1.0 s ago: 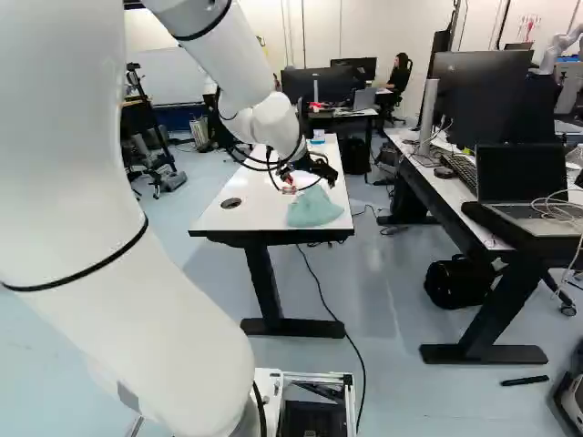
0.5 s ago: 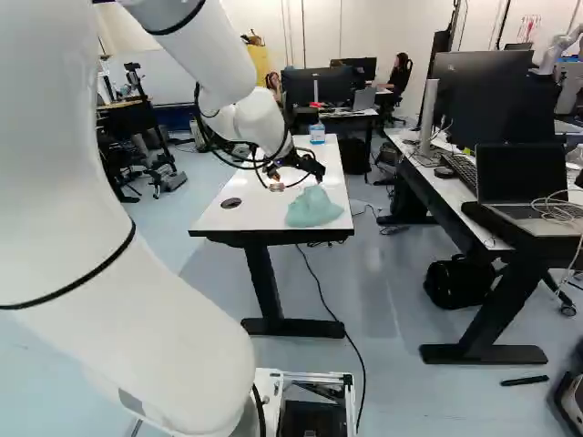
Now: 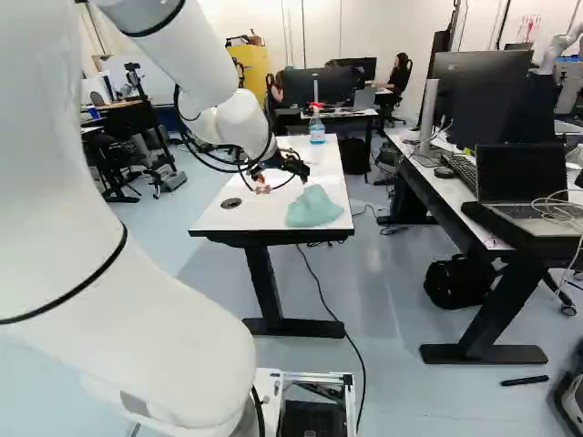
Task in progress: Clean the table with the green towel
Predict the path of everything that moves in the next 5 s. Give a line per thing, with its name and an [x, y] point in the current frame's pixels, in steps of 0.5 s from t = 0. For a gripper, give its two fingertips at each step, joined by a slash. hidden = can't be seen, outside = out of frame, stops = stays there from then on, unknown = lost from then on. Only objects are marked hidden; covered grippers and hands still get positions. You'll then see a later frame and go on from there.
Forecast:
black robot gripper: [304, 182]/[309, 173] [292, 183]/[297, 174] [287, 184]/[291, 175] [287, 185]/[291, 176] [288, 187]/[291, 179] [289, 192]/[291, 184] [290, 199]/[291, 191] [291, 206]/[291, 199] [291, 211]/[290, 203] [291, 215]/[290, 207] [291, 217]/[290, 208]

